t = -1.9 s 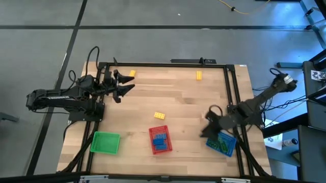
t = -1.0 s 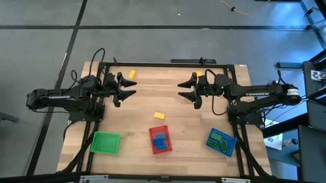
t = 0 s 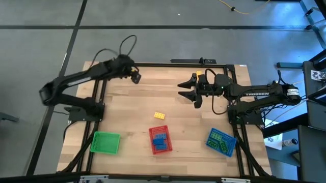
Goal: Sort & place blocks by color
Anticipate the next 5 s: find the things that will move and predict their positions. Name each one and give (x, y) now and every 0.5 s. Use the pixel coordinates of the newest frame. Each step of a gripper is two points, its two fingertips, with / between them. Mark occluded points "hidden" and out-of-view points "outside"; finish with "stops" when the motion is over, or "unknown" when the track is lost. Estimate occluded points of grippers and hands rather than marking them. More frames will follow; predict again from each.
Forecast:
yellow toy brick: (132, 74) (132, 75) (131, 75) (131, 76) (138, 71) (147, 74) (149, 88) (152, 90) (163, 93) (167, 94) (168, 94)
robot's left gripper: (132, 69)/(138, 73) (130, 71)/(136, 73) (130, 73)/(136, 75) (130, 76)/(135, 77) (135, 73)/(138, 74) (152, 76)/(154, 79) (151, 90)/(151, 93) (152, 89)/(151, 93) (166, 96)/(166, 100) (169, 94)/(169, 99) (169, 94)/(168, 99)
robot's right gripper: (178, 92)/(178, 85) (178, 92)/(178, 85) (178, 91)/(178, 85) (178, 91)/(178, 85) (178, 92)/(178, 85) (178, 92)/(178, 86) (178, 92)/(178, 86) (178, 92)/(178, 86) (168, 96)/(167, 89) stops

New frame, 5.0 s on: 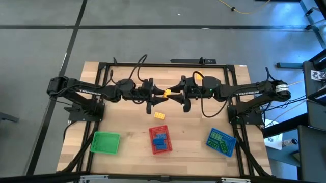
yellow toy brick: (167, 94) (174, 96) (182, 98) (175, 96) (168, 94) (165, 94) (165, 93) (159, 90) (142, 89) (135, 91) (134, 94)
robot's left gripper: (169, 94)/(168, 99) (167, 93)/(167, 100) (142, 83)/(142, 90) (134, 79)/(135, 86) (156, 90)/(156, 96) (169, 93)/(169, 100) (169, 95)/(169, 99) (163, 91)/(163, 95) (144, 92)/(145, 96) (140, 92)/(140, 96) (139, 97)/(139, 101)
robot's right gripper: (167, 95)/(166, 90) (167, 96)/(167, 91) (181, 98)/(181, 93) (184, 95)/(184, 91) (167, 96)/(167, 91) (165, 95)/(165, 90) (165, 95)/(165, 91) (169, 91)/(169, 83) (175, 95)/(177, 88) (174, 97)/(173, 89) (174, 97)/(174, 89)

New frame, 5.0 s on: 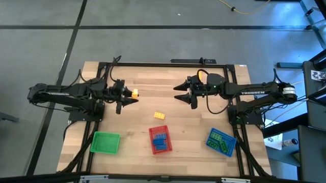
yellow toy brick: (134, 94) (120, 125) (112, 138) hidden hidden (113, 143) stops
robot's left gripper: (139, 97)/(139, 101) (117, 133)/(117, 137) (109, 143)/(112, 145) (110, 144)/(114, 145) (110, 143)/(115, 145) (120, 127)/(123, 129) (135, 91)/(137, 96) (142, 81)/(143, 87) stops
robot's right gripper: (174, 97)/(174, 89) (174, 97)/(174, 90) (174, 98)/(174, 91) (174, 98)/(174, 91) (174, 98)/(174, 91) (174, 98)/(174, 91) (174, 98)/(174, 91) (174, 96)/(173, 89) (174, 96)/(173, 89) (163, 109)/(165, 101) (161, 121)/(162, 113)

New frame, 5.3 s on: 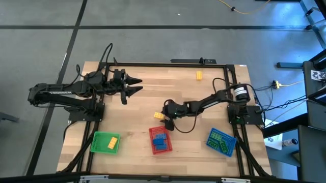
yellow toy brick: (159, 115) (159, 115) (159, 115) (159, 115) (159, 115) (159, 115) (162, 99) (160, 84) (159, 81) (159, 83) (159, 85)
robot's left gripper: (142, 81)/(143, 87) (142, 80)/(143, 86) (142, 80)/(143, 86) (142, 80)/(143, 86) (142, 80)/(143, 86) (142, 80)/(143, 86) (142, 80)/(143, 85) (146, 78)/(147, 84) (156, 79)/(157, 87) (161, 80)/(161, 90) (161, 81)/(161, 86)
robot's right gripper: (160, 121)/(161, 113) (162, 120)/(163, 114) (162, 120)/(163, 113) (161, 120)/(163, 114) (161, 120)/(163, 114) (162, 119)/(162, 115) (166, 105)/(167, 101) (161, 87)/(161, 82) (161, 87)/(161, 82) (161, 91)/(161, 86) (161, 91)/(161, 86)

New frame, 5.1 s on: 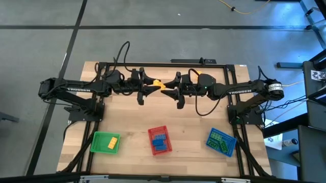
yellow toy brick: (159, 85) (159, 85) (149, 84) (140, 92) (134, 102) (115, 136) hidden hidden (103, 143) stops
robot's left gripper: (161, 82)/(161, 86) (161, 82)/(161, 86) (151, 81)/(151, 86) (141, 88)/(141, 92) (140, 98)/(140, 102) (115, 135)/(117, 139) (103, 138)/(106, 141) (104, 138)/(108, 140) (104, 137)/(109, 141) (123, 107)/(124, 111) (128, 84)/(129, 90)
robot's right gripper: (161, 91)/(161, 86) (163, 91)/(162, 83) (175, 93)/(176, 83) (180, 96)/(181, 88) (180, 95)/(180, 87) (180, 95)/(180, 87) (180, 96)/(181, 87) (180, 96)/(181, 87) (180, 96)/(181, 87) (180, 96)/(180, 87) (181, 92)/(180, 82)

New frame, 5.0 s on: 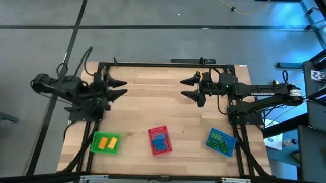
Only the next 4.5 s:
yellow toy brick: (199, 75) (199, 75) (199, 75) hidden (198, 76) hidden (195, 77) (182, 81) (176, 84) (174, 86)
robot's left gripper: (128, 84)/(129, 90) (148, 85)/(147, 92) (148, 84)/(147, 90) (148, 80)/(148, 87) (147, 77)/(148, 83) (147, 76)/(148, 83) (147, 78)/(148, 84) (147, 77)/(148, 84) (148, 78)/(149, 84) (152, 80)/(153, 86)
robot's right gripper: (181, 92)/(180, 82) (181, 91)/(180, 82) (181, 81)/(185, 76) (196, 75)/(205, 75) (196, 75)/(205, 75) (196, 76)/(202, 77) (193, 78)/(196, 77) (179, 86)/(180, 83) (175, 87)/(175, 83) (173, 89)/(174, 85)

